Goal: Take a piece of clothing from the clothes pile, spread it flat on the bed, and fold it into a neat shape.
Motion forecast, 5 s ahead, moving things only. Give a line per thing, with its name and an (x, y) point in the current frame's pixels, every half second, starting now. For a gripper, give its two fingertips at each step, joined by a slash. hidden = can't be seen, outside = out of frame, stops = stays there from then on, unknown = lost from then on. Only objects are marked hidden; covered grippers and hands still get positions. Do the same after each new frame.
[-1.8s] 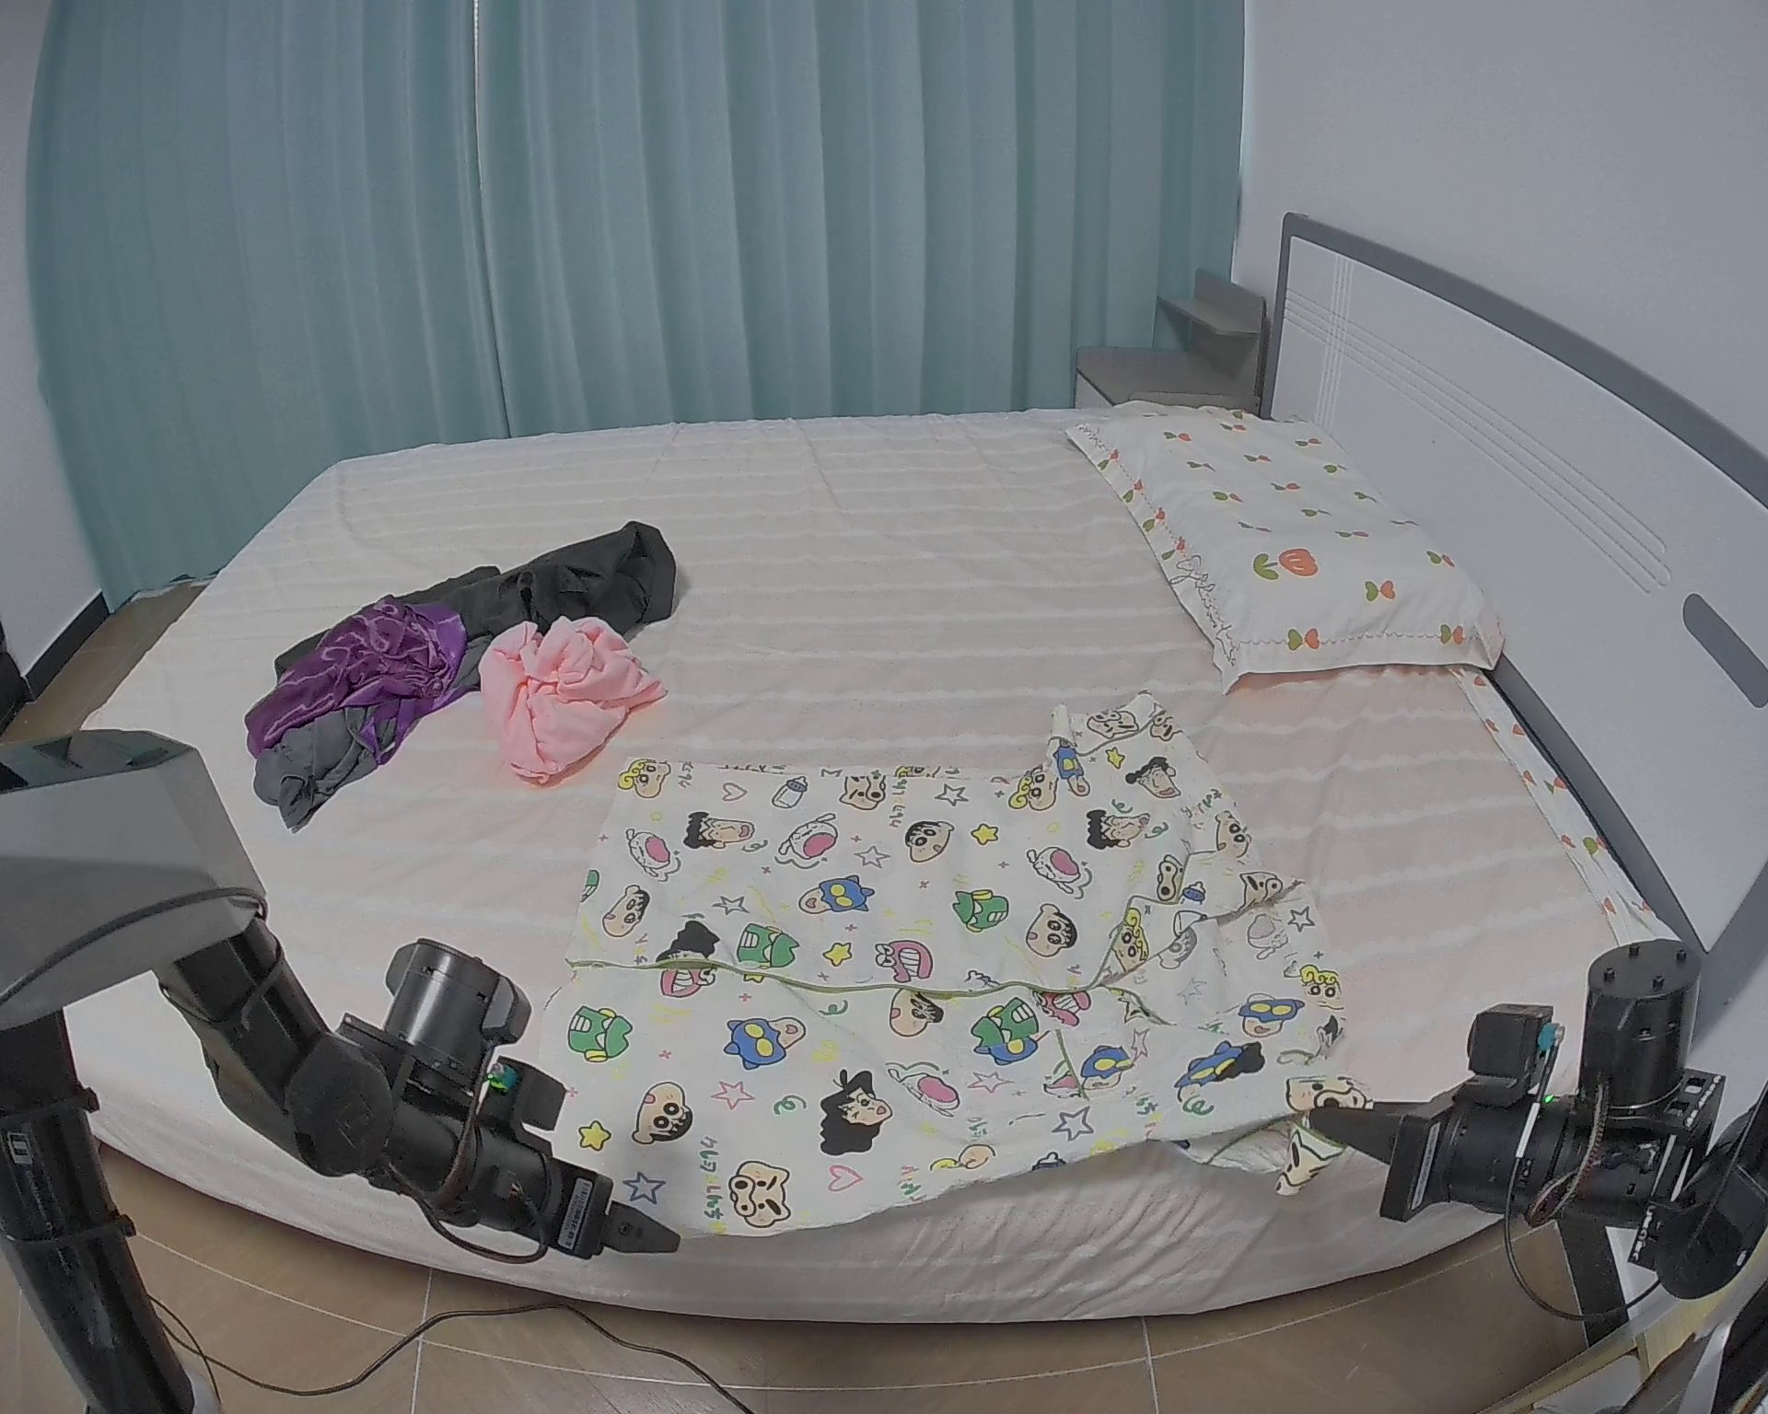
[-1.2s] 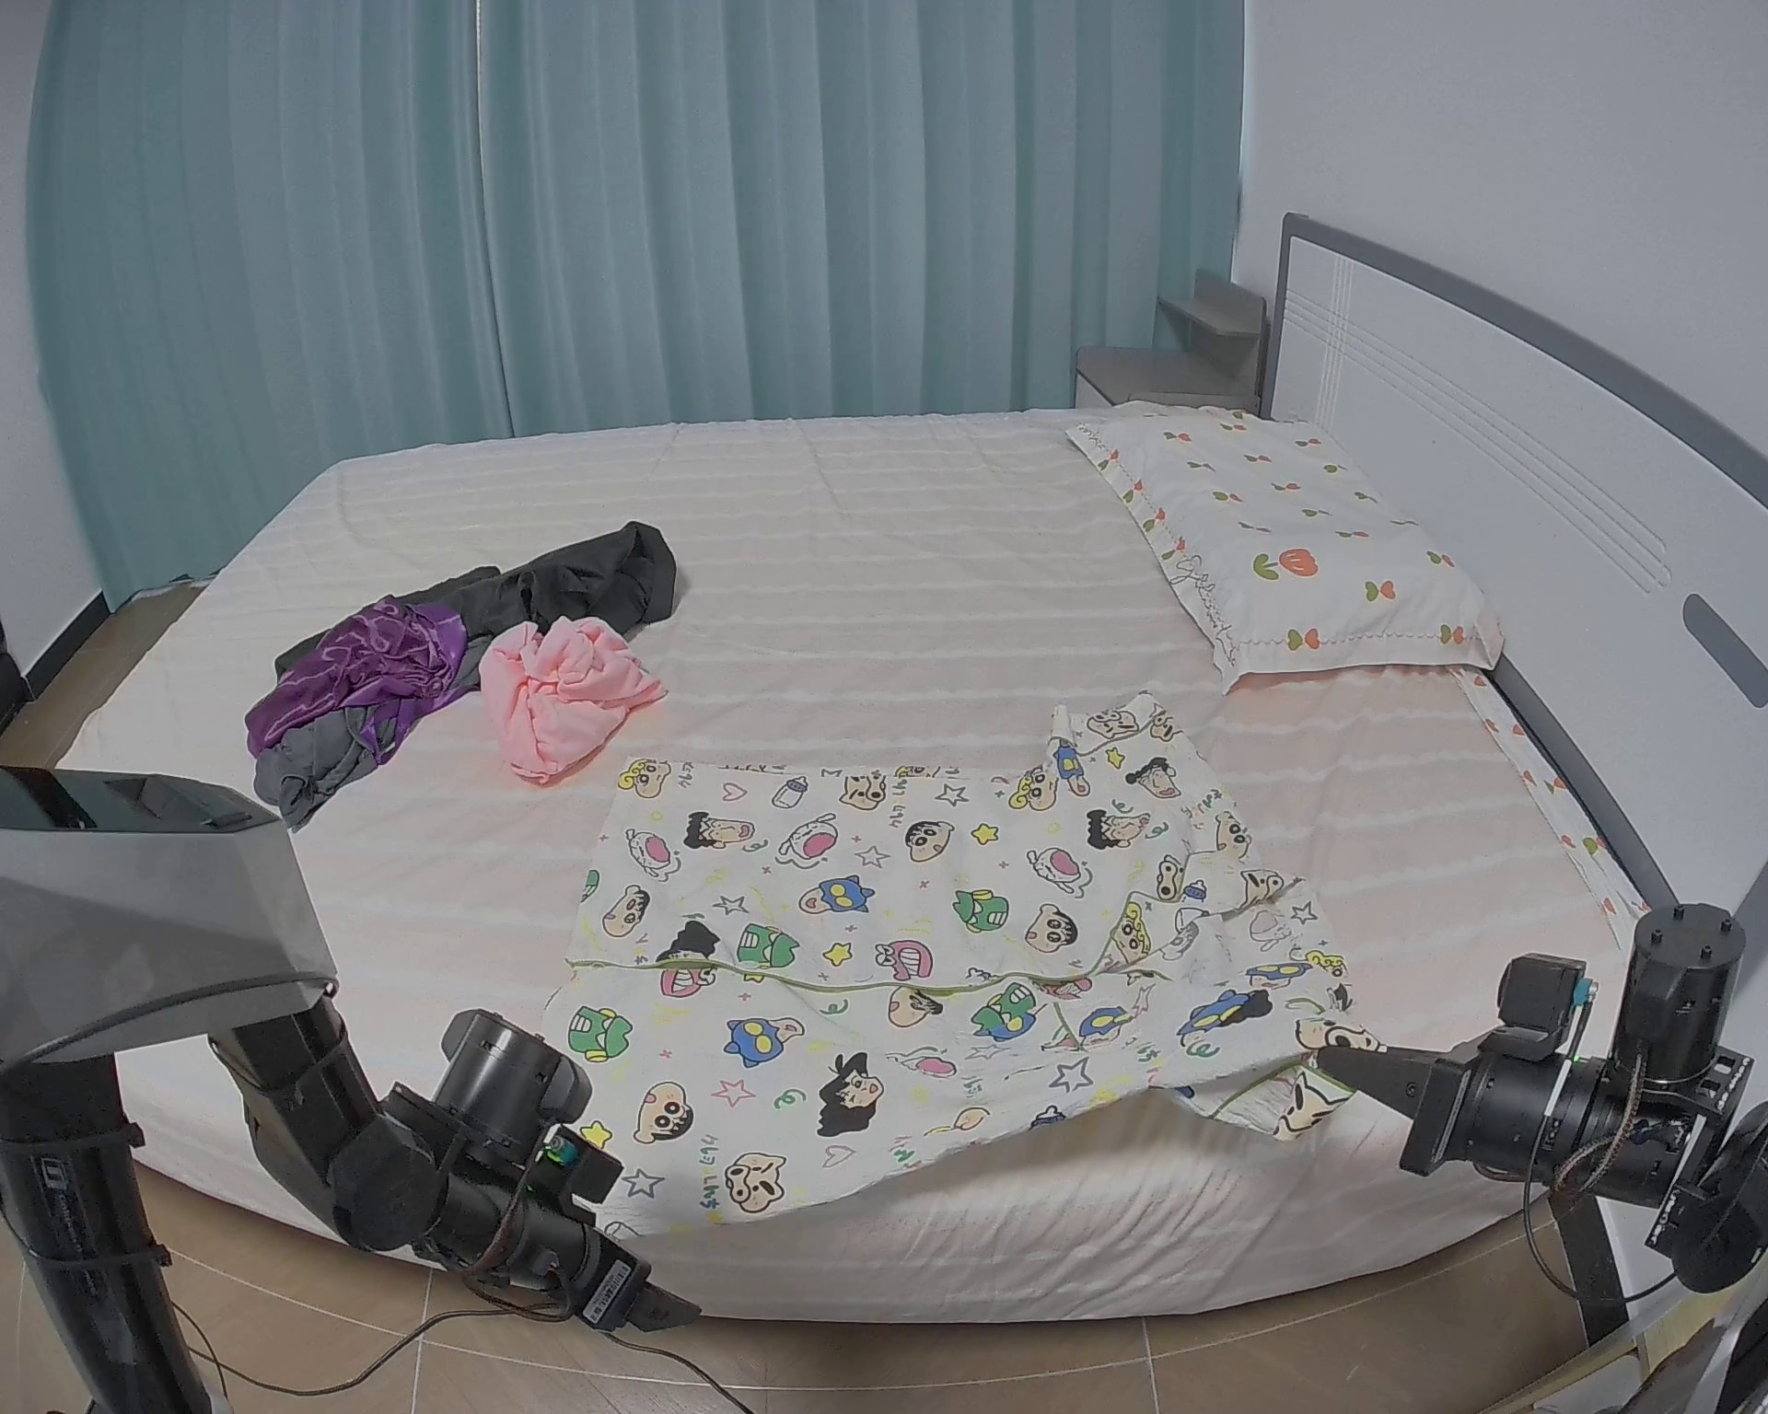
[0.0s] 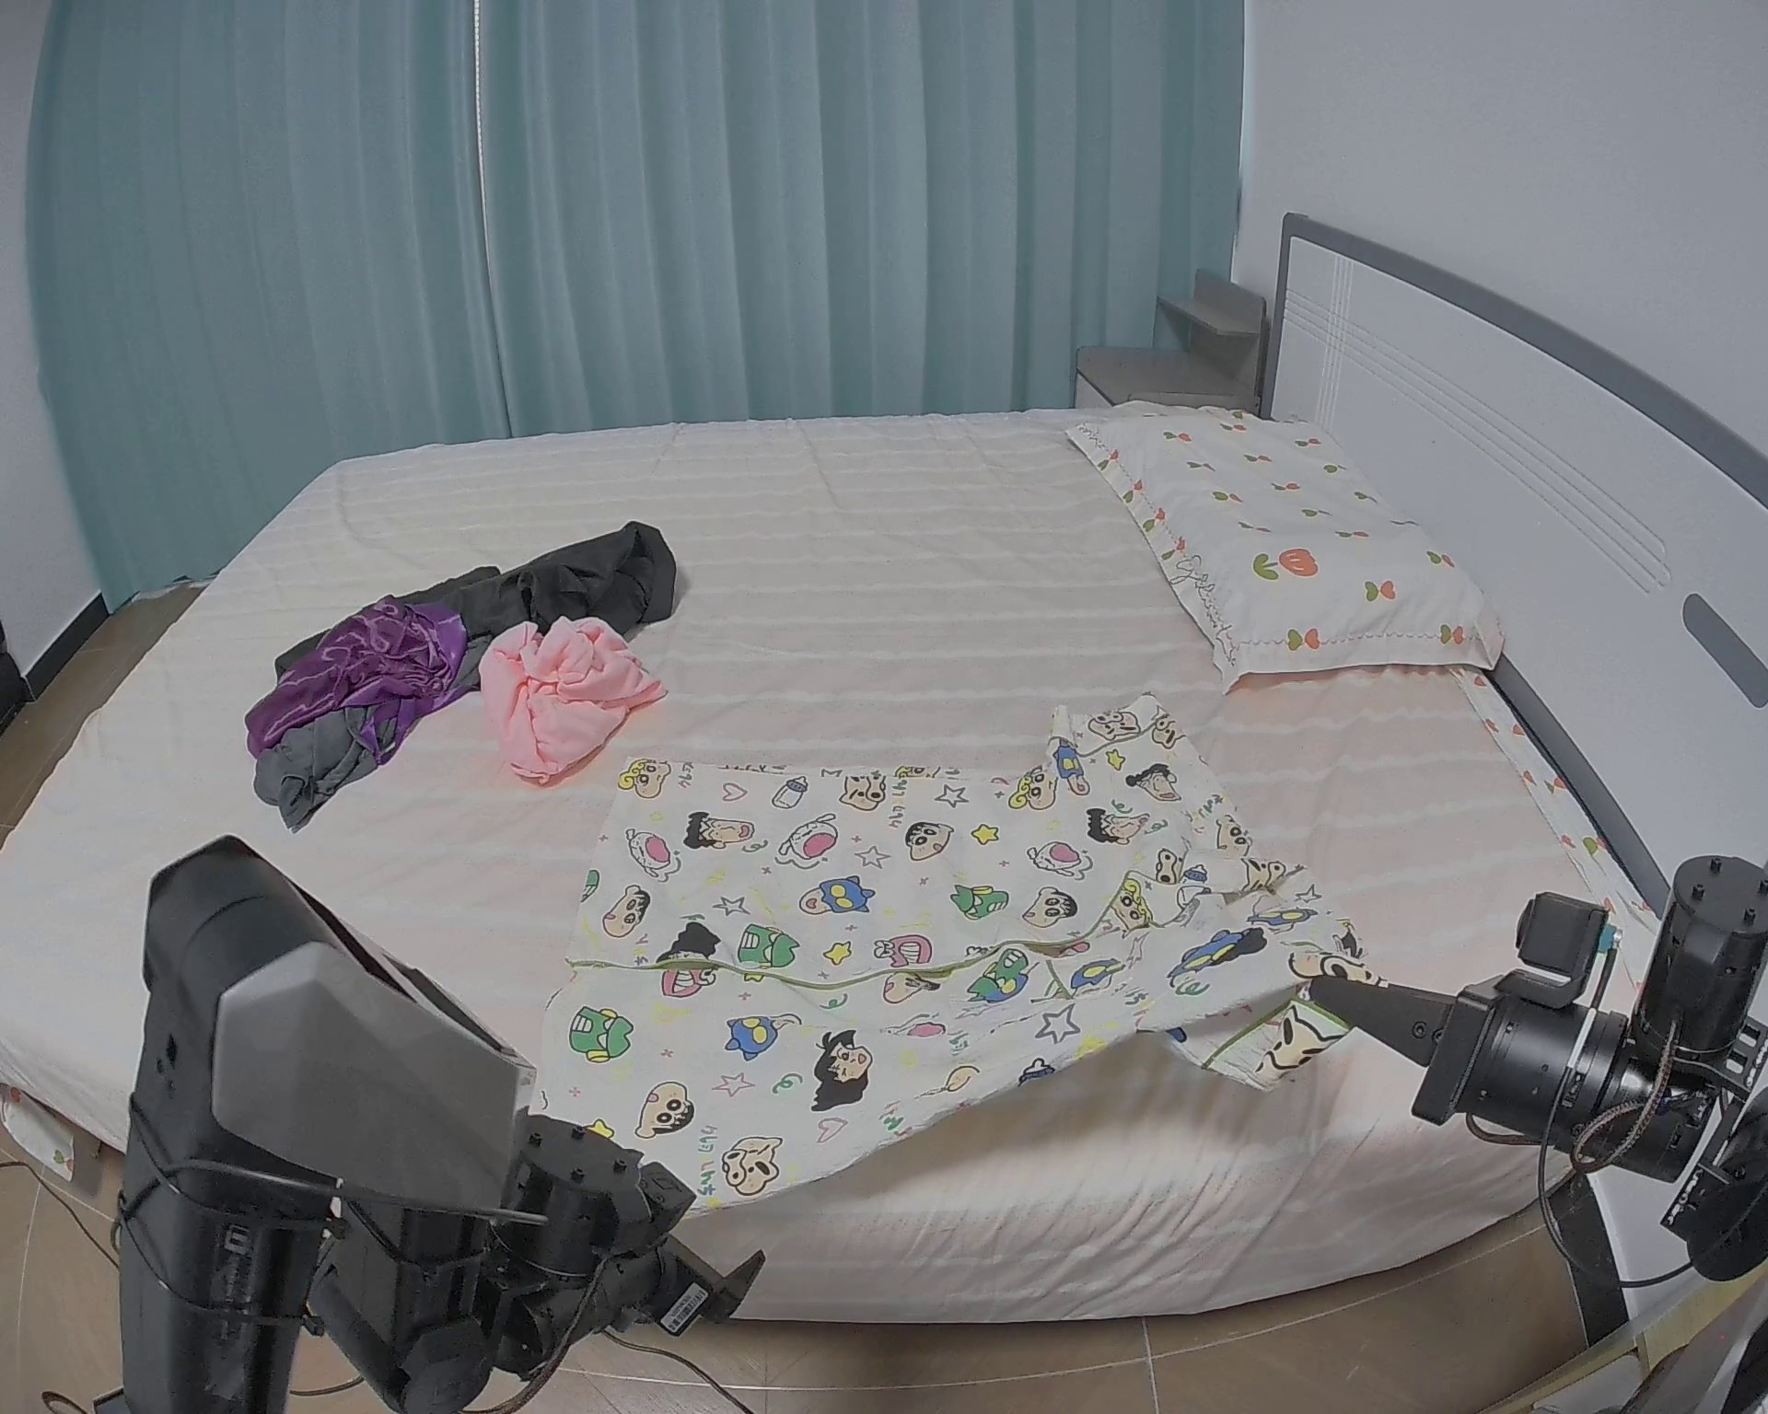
white cartoon-print shirt: (923, 945) (923, 945) (925, 945) (925, 945) (925, 945) (925, 945) (925, 944) (925, 942) (925, 953) (930, 980) (931, 1006)
robot's left gripper: (629, 1164)/(742, 1258) (559, 1193)/(671, 1287) (538, 1177)/(653, 1267) (546, 1169)/(648, 1245) (571, 1227)/(575, 1230) (602, 1198)/(689, 1271) (625, 1139)/(737, 1223) (629, 1181)/(636, 1186) (592, 1208)/(597, 1212) (617, 1220)/(622, 1224) (611, 1267)/(616, 1270)
robot's right gripper: (1319, 982)/(1323, 982) (1325, 991)/(1329, 991) (1335, 973)/(1338, 972) (1336, 971)/(1339, 971) (1339, 974)/(1343, 974) (1343, 975)/(1346, 975) (1342, 972)/(1345, 971) (1346, 974)/(1349, 974) (1353, 993)/(1356, 993) (1348, 1113)/(1352, 1112) (1341, 1164)/(1345, 1163)

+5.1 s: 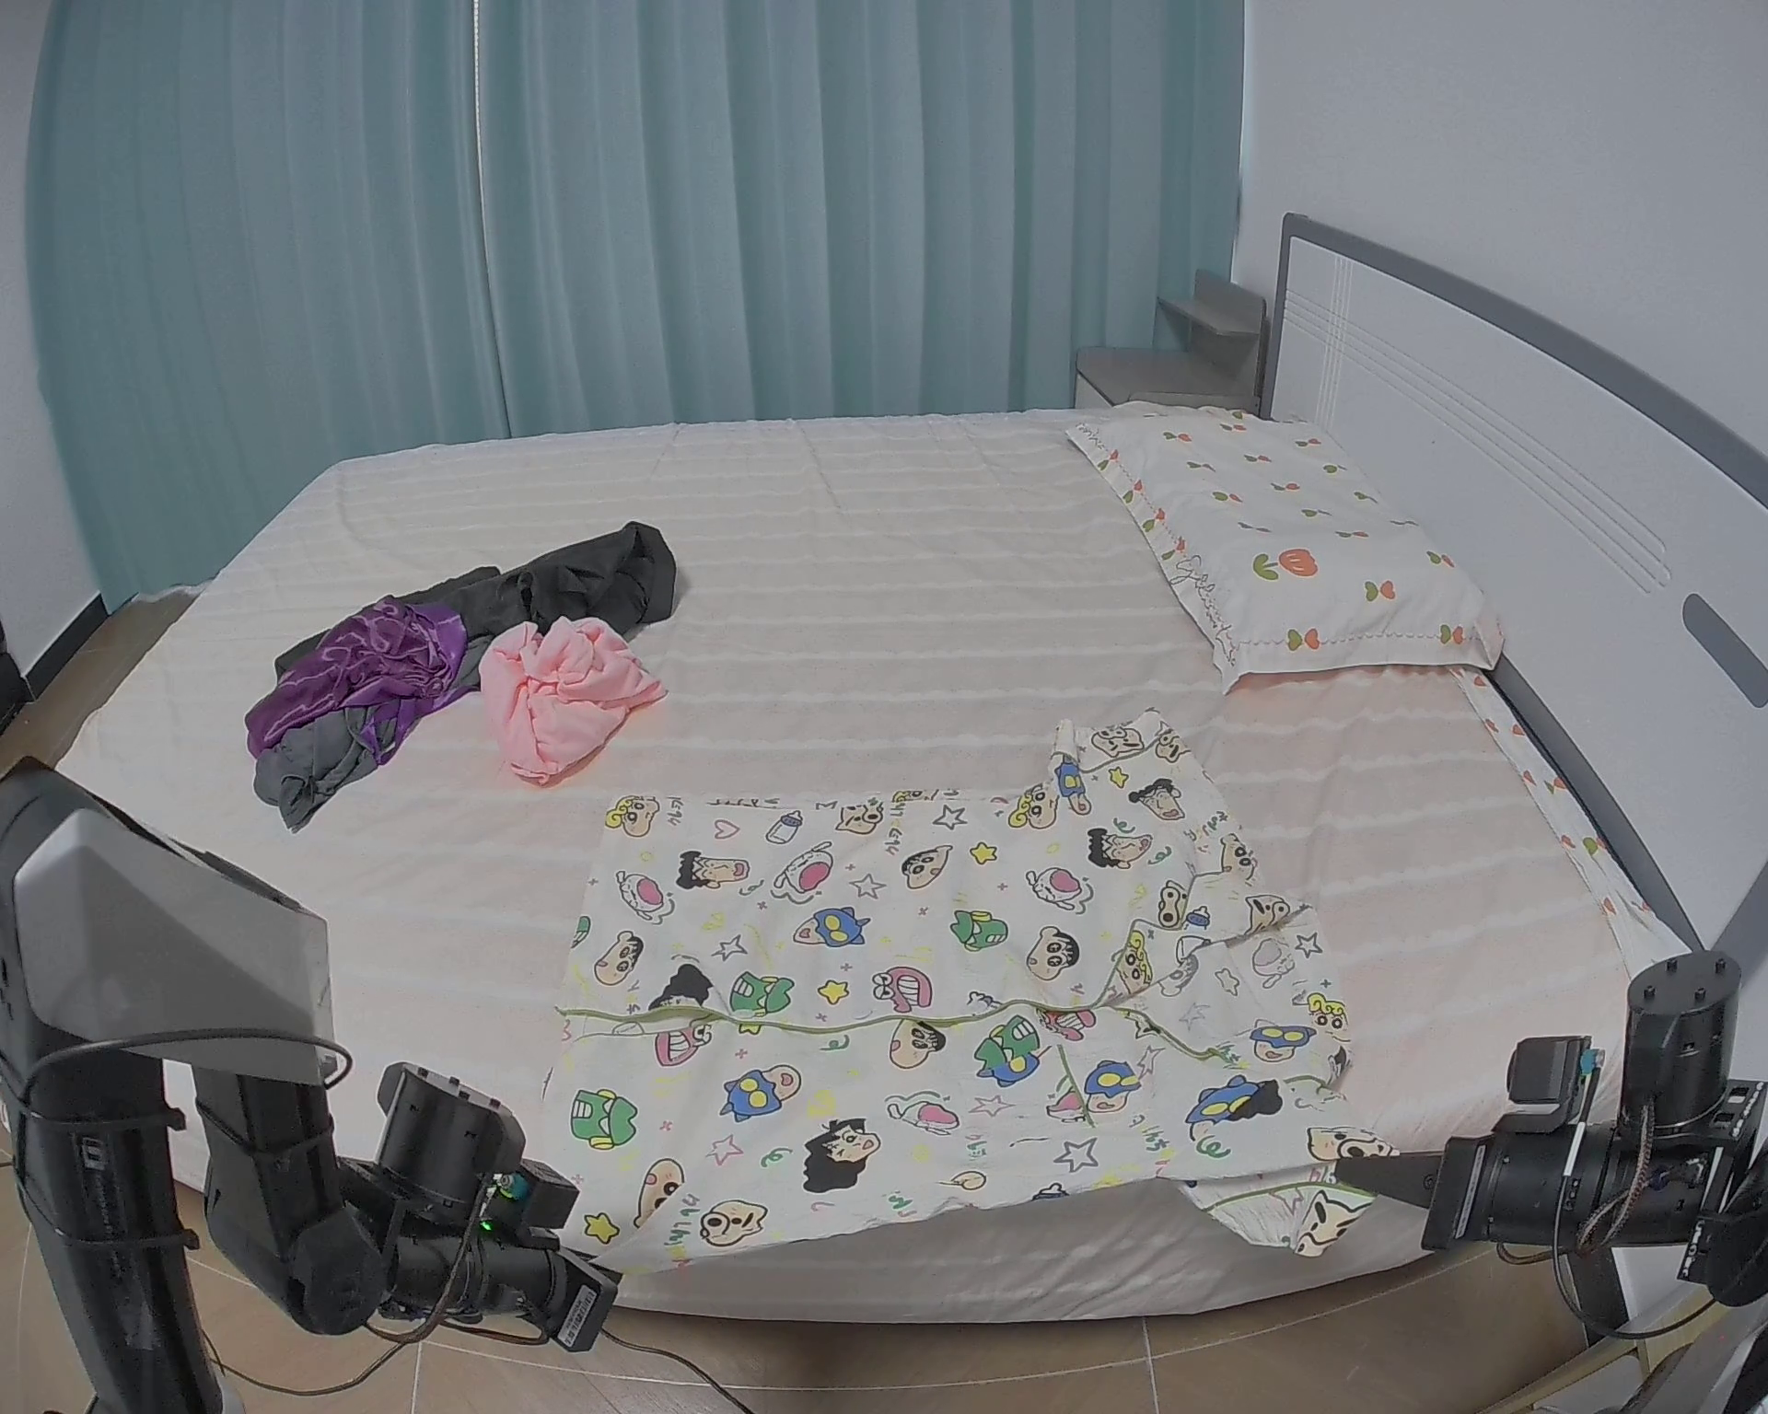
white cartoon-print shirt: (931, 1011) (943, 1006) (947, 985) (947, 974) stops
robot's left gripper: (607, 1276)/(612, 1279) (608, 1192)/(613, 1195) (613, 1121)/(618, 1123) (629, 1084)/(635, 1083) (649, 1047)/(654, 1045) (637, 1039)/(643, 1037) (638, 1030)/(651, 1026) (577, 1014)/(685, 959) (588, 1019)/(711, 980) (593, 1071)/(723, 1047) (576, 1051)/(706, 1042)
robot's right gripper: (1341, 1166)/(1345, 1165) (1335, 1196)/(1339, 1195) (1341, 1107)/(1345, 1107) (1320, 1009)/(1325, 1009) (1286, 962)/(1290, 963) (1275, 943)/(1279, 944) (1256, 929)/(1274, 936) (1273, 875)/(1351, 928) (1251, 921)/(1317, 994) (1203, 1002)/(1274, 1068) (1200, 1008)/(1272, 1073)

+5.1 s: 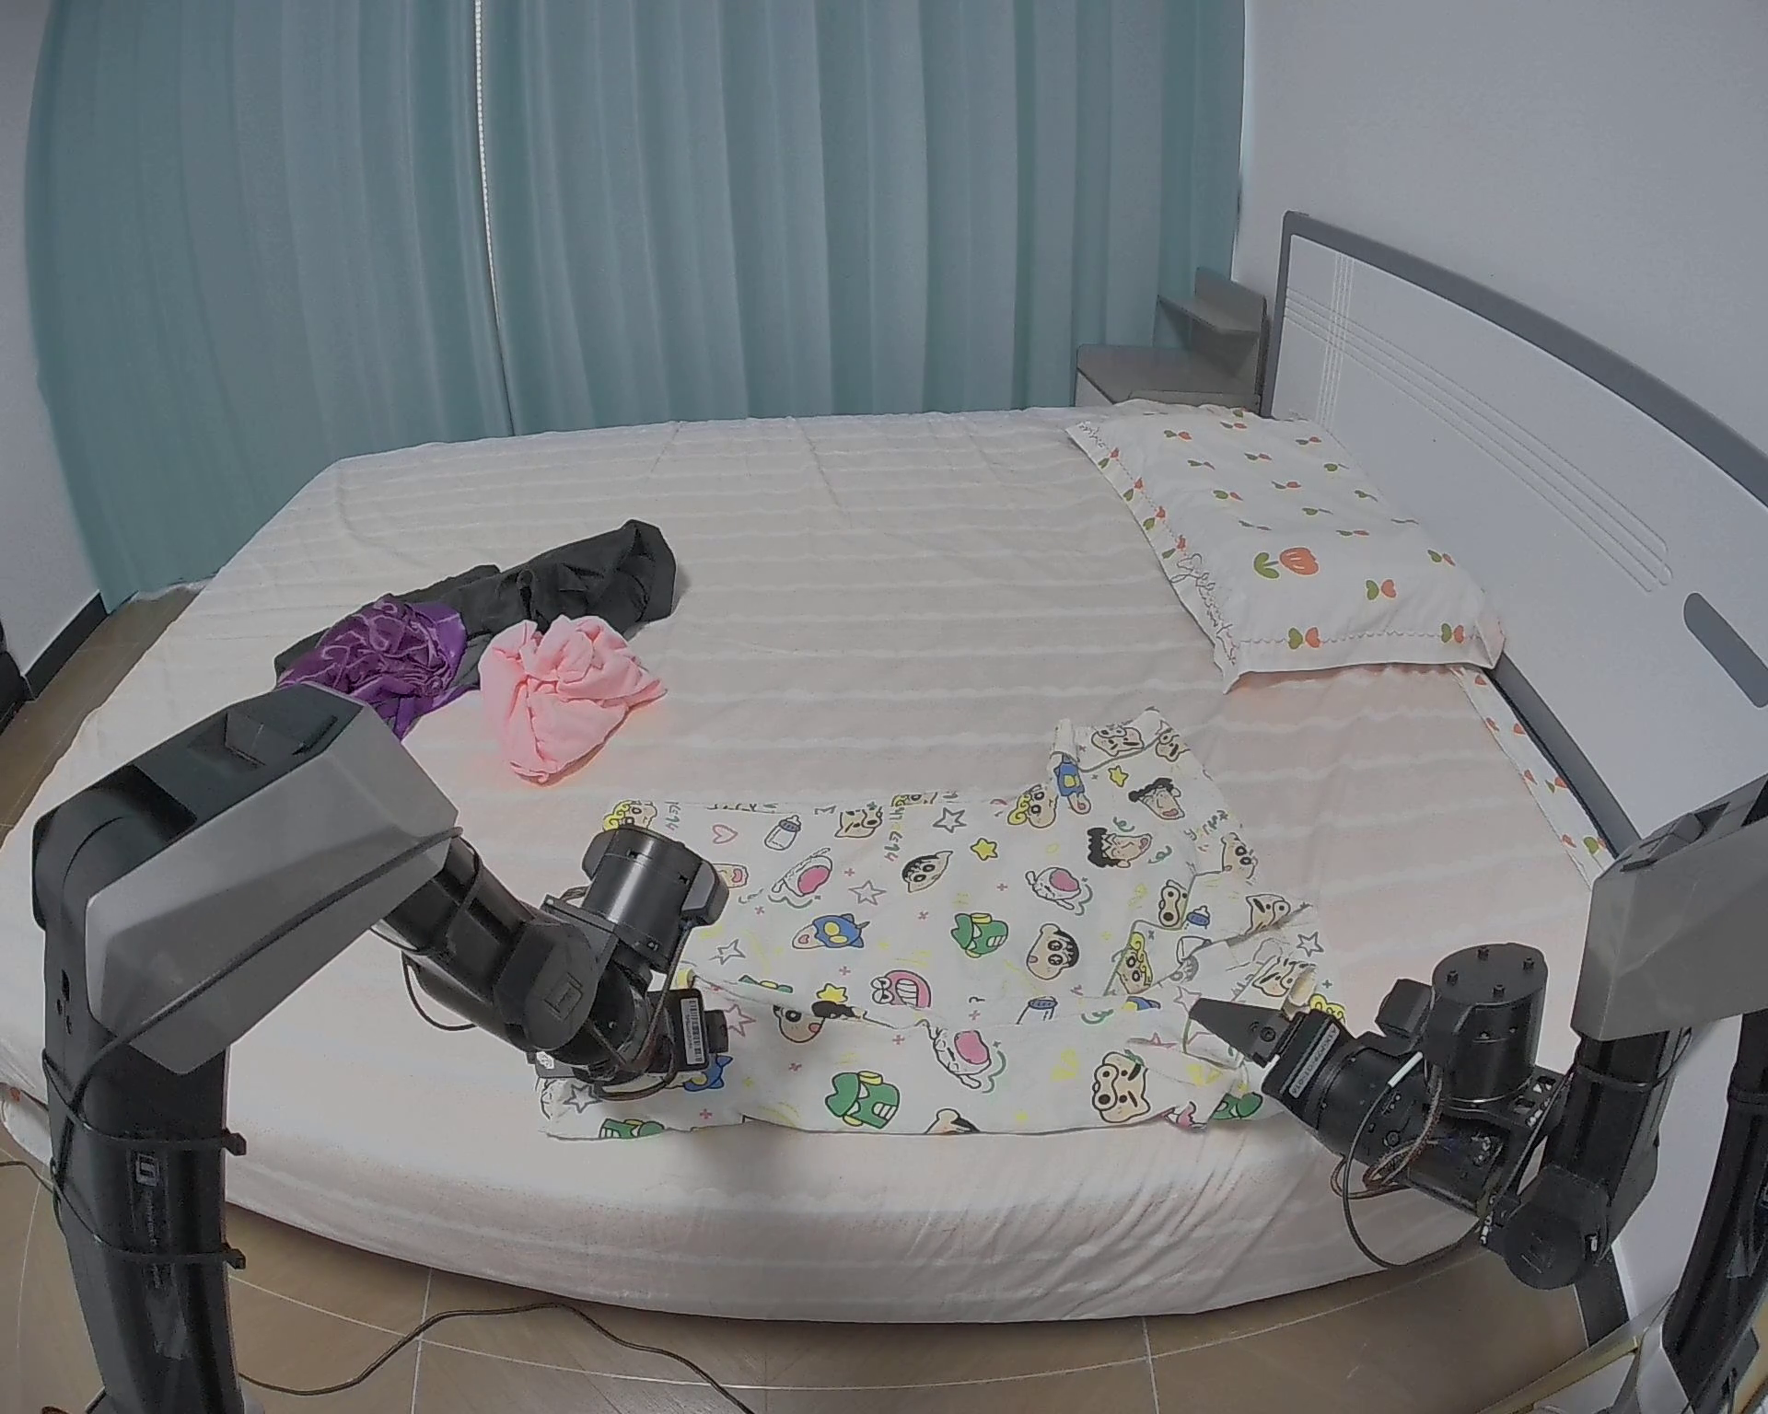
robot's left gripper: (561, 1044)/(691, 1041) (490, 999)/(613, 997) (458, 999)/(576, 988) (542, 1081)/(633, 990) (579, 1094)/(645, 983) (586, 1118)/(653, 1011) (587, 1121)/(654, 1015) (587, 1122)/(654, 1016) (587, 1122)/(656, 1017) (598, 1122)/(670, 1023) (599, 1128)/(672, 1030)
robot's right gripper: (1200, 1007)/(1272, 1073) (1200, 1008)/(1272, 1074) (1202, 1006)/(1273, 1072) (1205, 968)/(1269, 1044) (1232, 937)/(1297, 1016) (1230, 937)/(1297, 1011) (1261, 941)/(1286, 968) (1287, 962)/(1290, 965) (1288, 900)/(1291, 903) (1296, 839)/(1299, 842) (1293, 905)/(1297, 908)

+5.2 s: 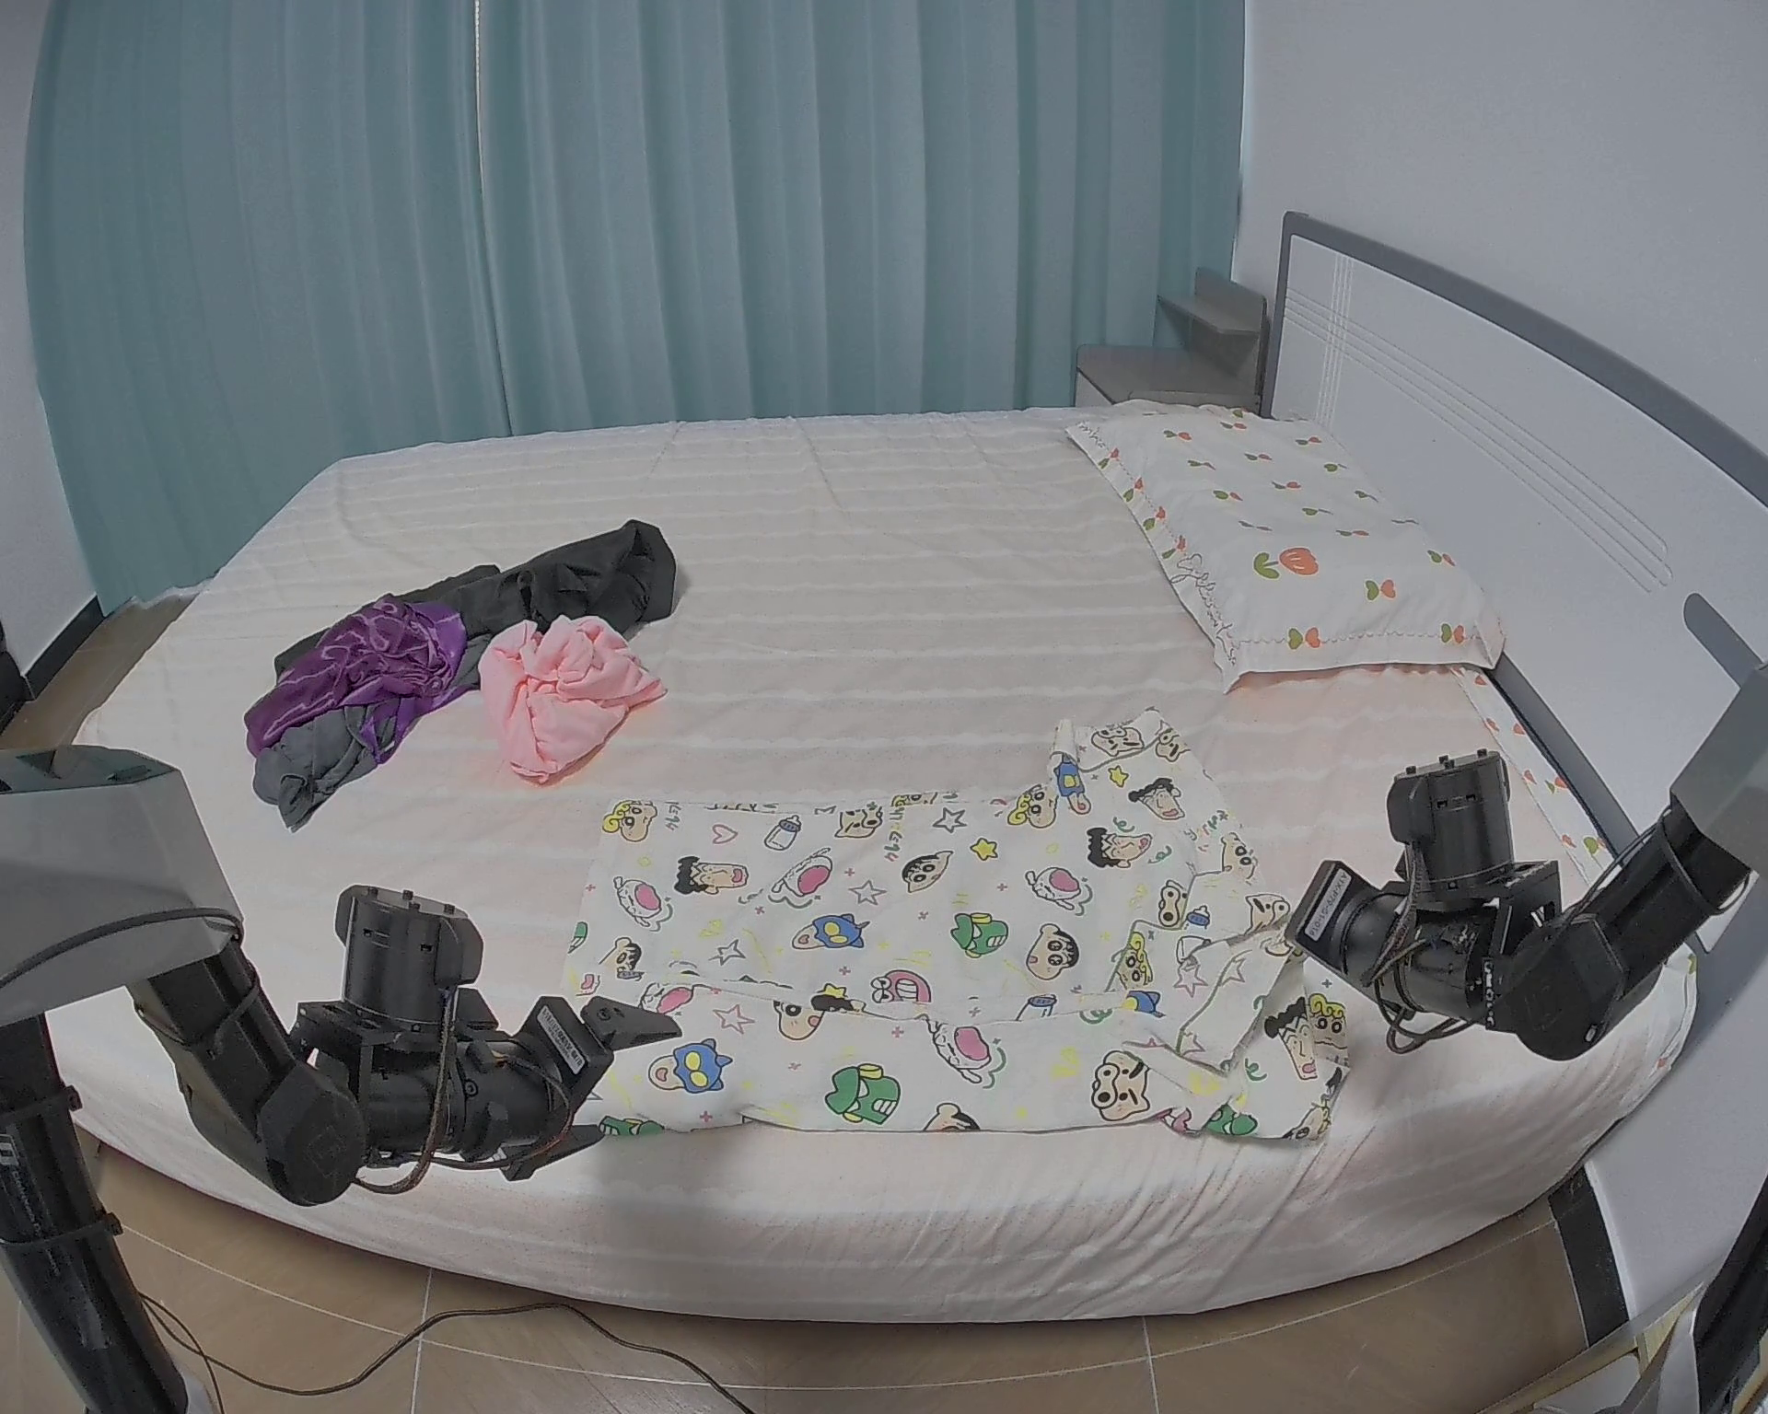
robot's right gripper: (1305, 934)/(1310, 937) (1318, 1015)/(1322, 1017) (1260, 1063)/(1363, 1116) (1179, 1022)/(1276, 1083) (1167, 1021)/(1257, 1084) (1205, 1046)/(1209, 1049) (1180, 1027)/(1185, 1030) (1156, 999)/(1162, 1002) (1149, 1016)/(1159, 1020) (1111, 1053)/(1232, 1099) (1211, 1055)/(1313, 1111)

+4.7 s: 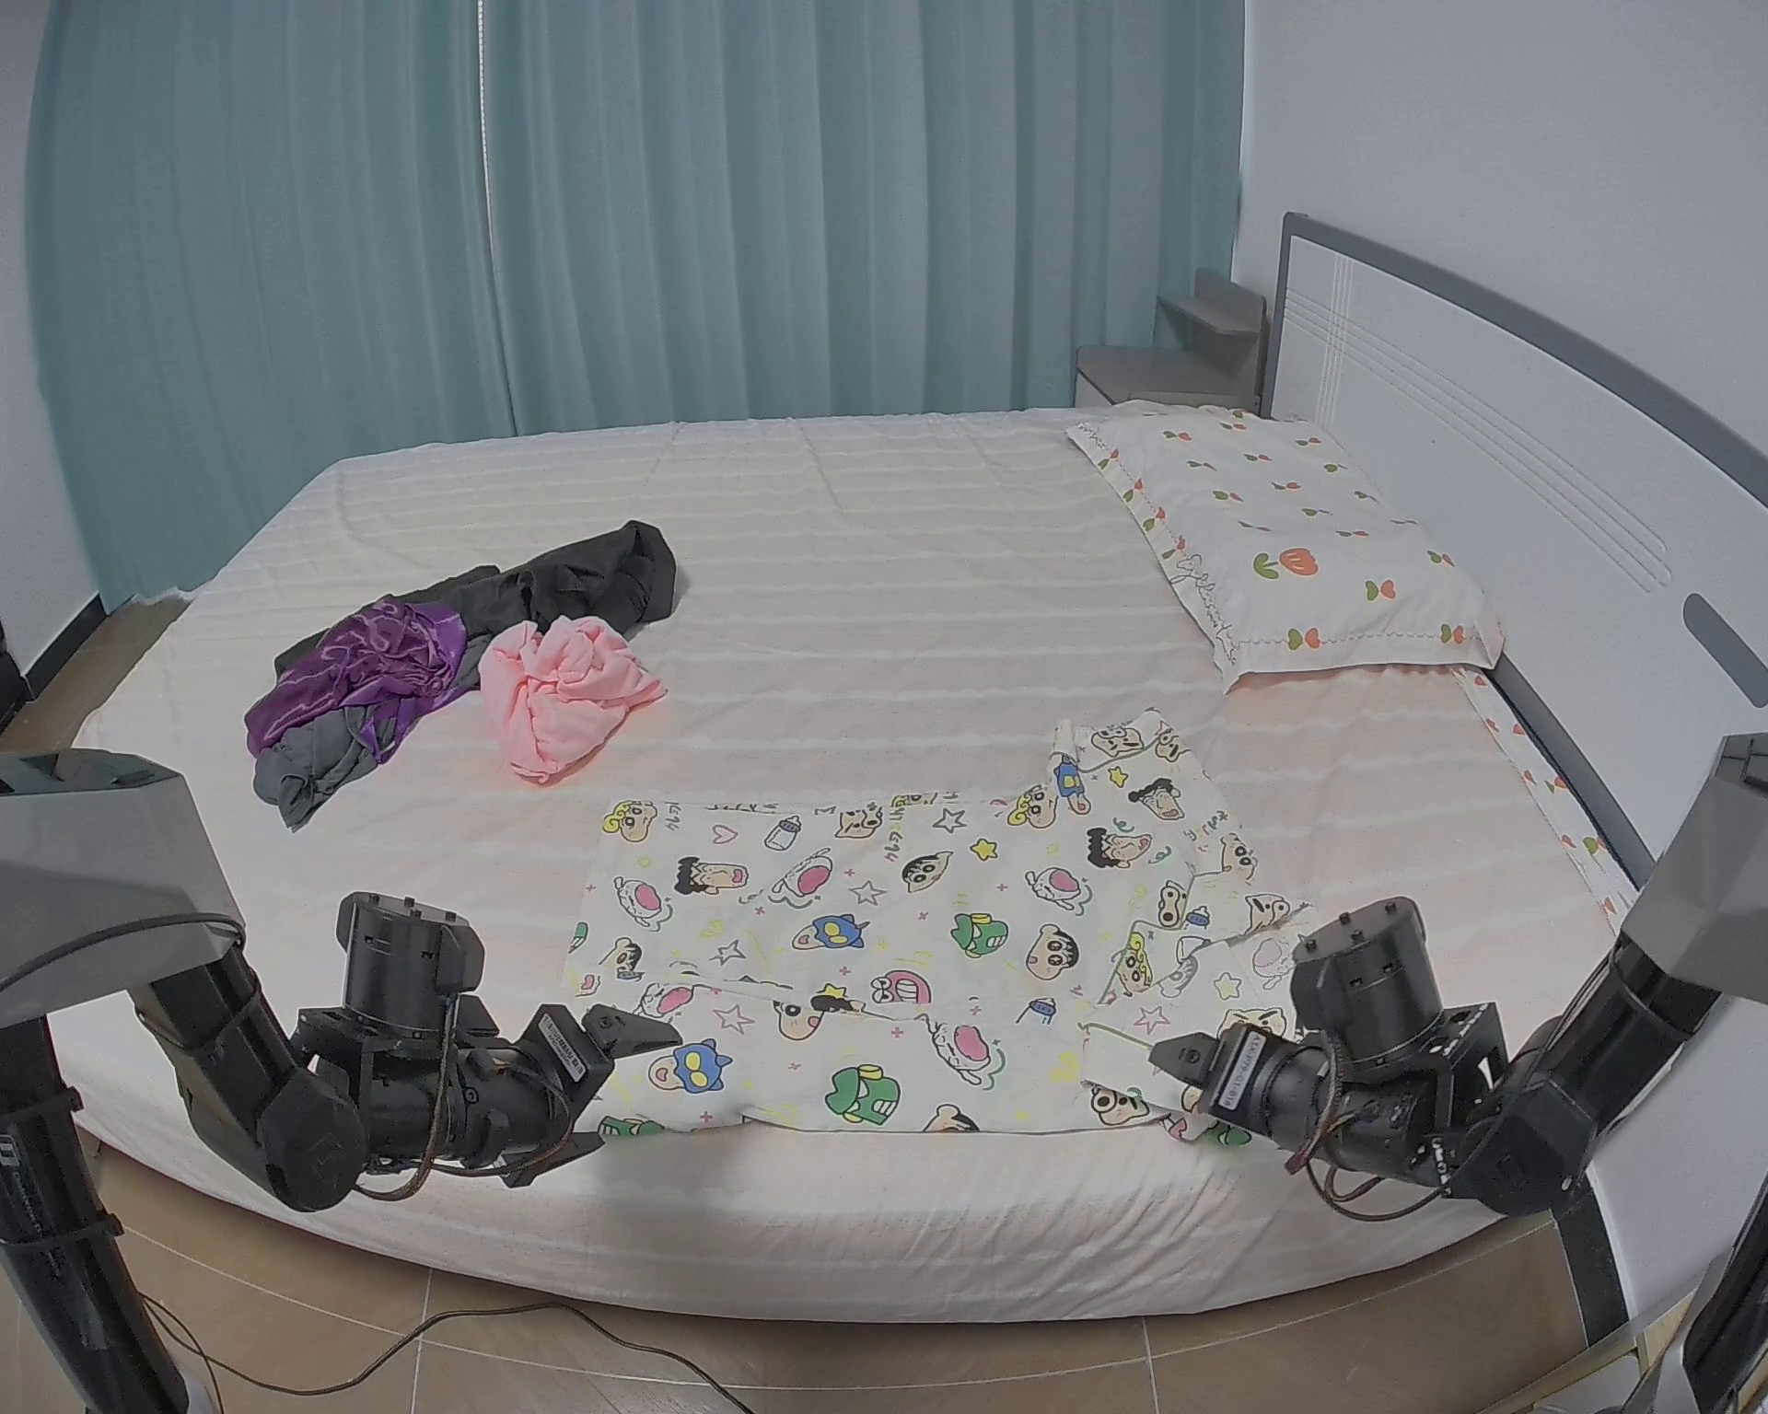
white cartoon-print shirt: (945, 961) (945, 961) (945, 961) (945, 962) (945, 963) (945, 964) (945, 964) (949, 1015) (950, 1054) stops
robot's left gripper: (600, 1136)/(674, 1039) (600, 1137)/(674, 1040) (600, 1137)/(674, 1040) (600, 1137)/(674, 1040) (600, 1137)/(673, 1039) (600, 1136)/(674, 1040) (594, 1134)/(666, 1037) (591, 1119)/(659, 1023) (556, 1120)/(648, 1082) (512, 1120)/(606, 1113) (540, 1118)/(633, 1113)
robot's right gripper: (1177, 1056)/(1288, 1107) (1216, 1048)/(1289, 1089) (1265, 1069)/(1269, 1072) (1311, 1051)/(1315, 1053) (1314, 1057)/(1318, 1059) (1262, 1054)/(1362, 1092) (1228, 1002)/(1327, 1072) (1243, 1002)/(1340, 1072) (1209, 1073)/(1318, 1123) (1185, 1148)/(1303, 1169) (1183, 1150)/(1301, 1170)

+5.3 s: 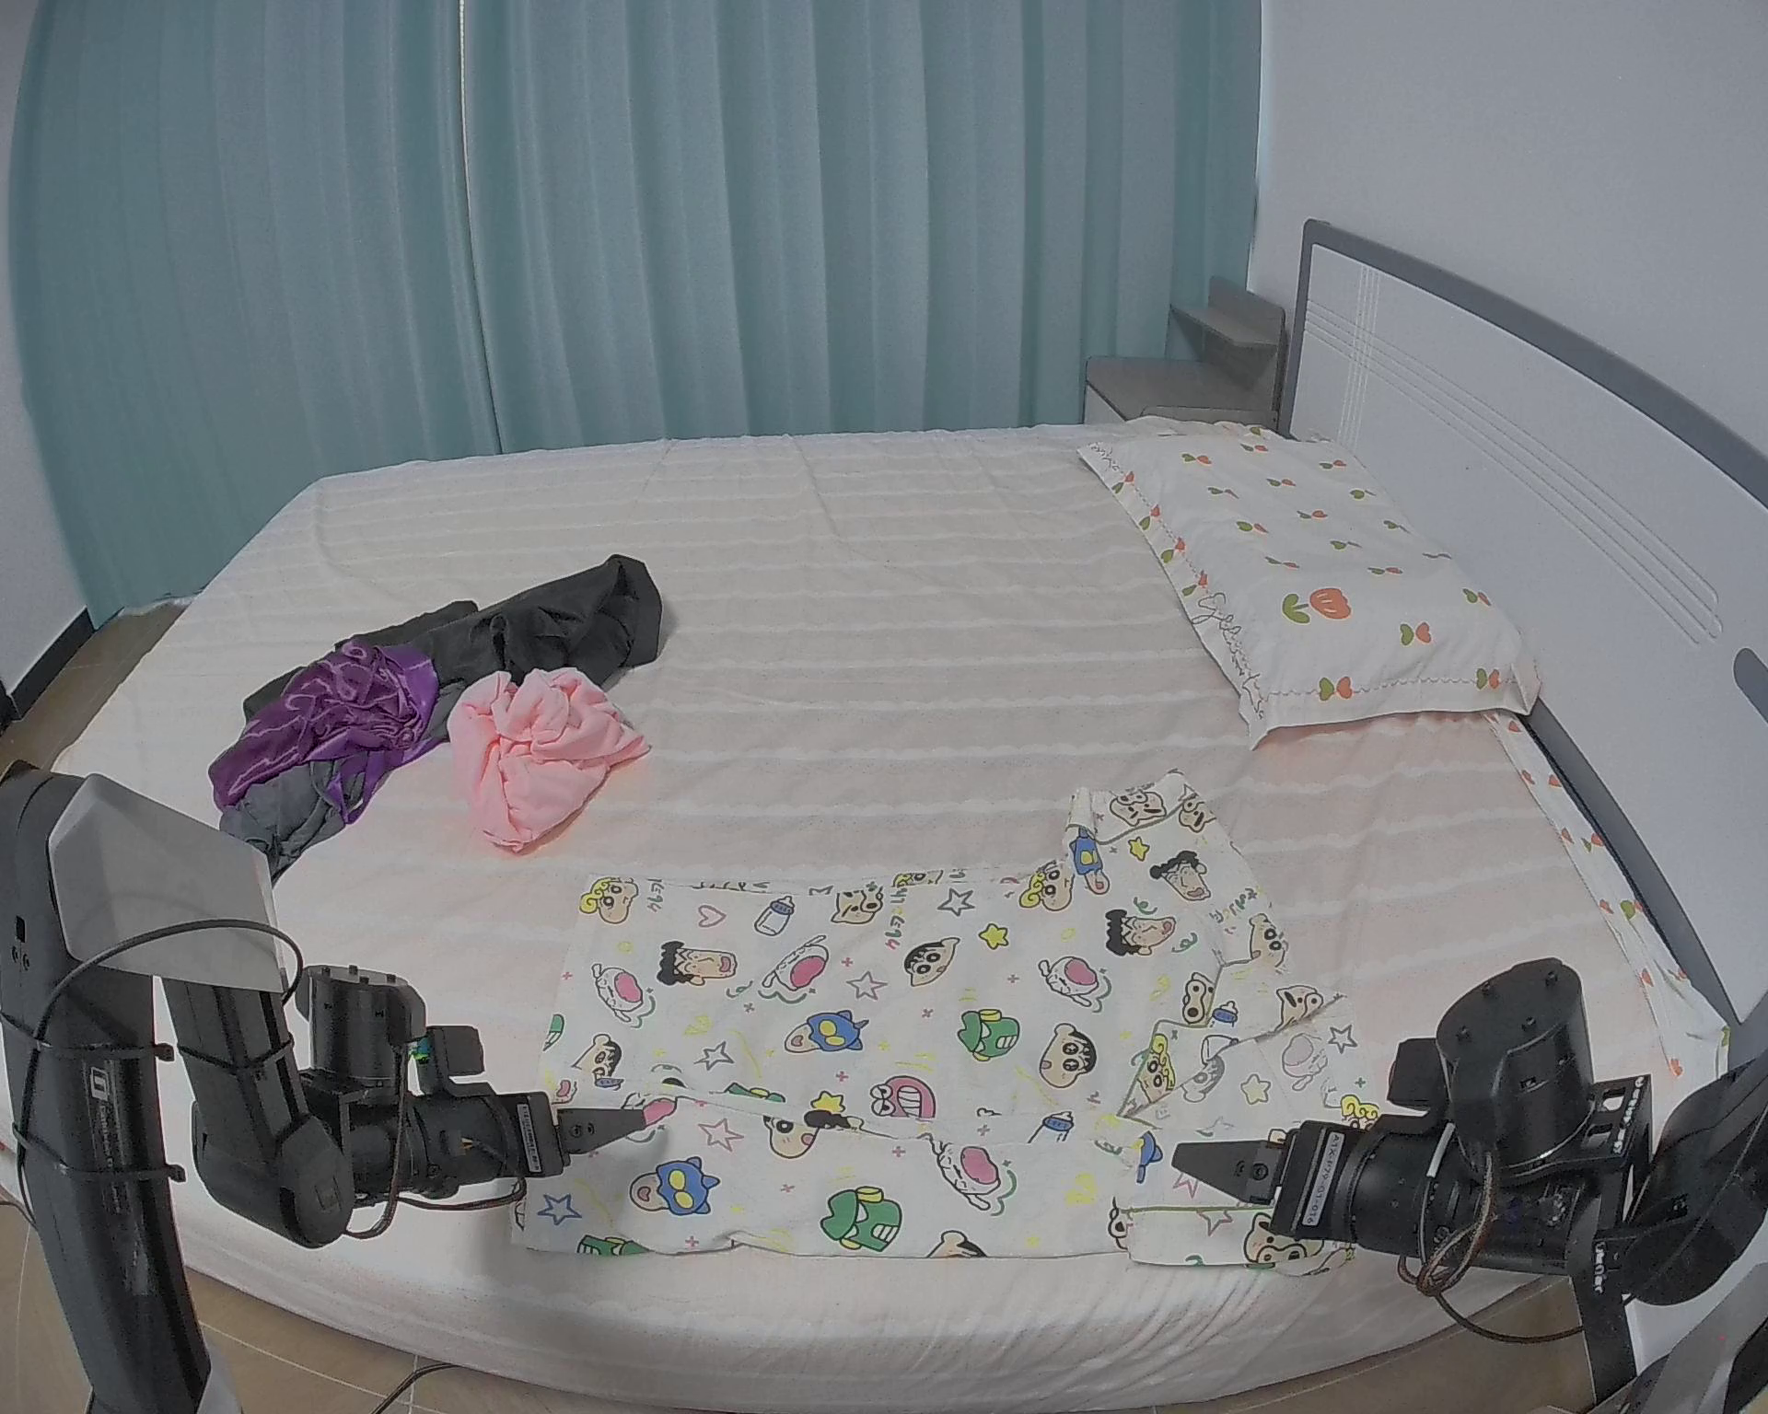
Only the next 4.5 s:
robot's left gripper: (546, 1121)/(639, 1116) (570, 1126)/(575, 1126) (562, 1158)/(567, 1157) (547, 1175)/(552, 1175) stops
robot's right gripper: (1182, 1151)/(1300, 1172) (1181, 1155)/(1300, 1175) (1179, 1162)/(1298, 1181) (1179, 1163)/(1298, 1182) (1214, 1119)/(1327, 1140) (1288, 1172)/(1378, 1138) (1258, 1165)/(1334, 1129) (1279, 1156)/(1288, 1152) (1292, 1099)/(1295, 1098) (1301, 1032)/(1304, 1031)

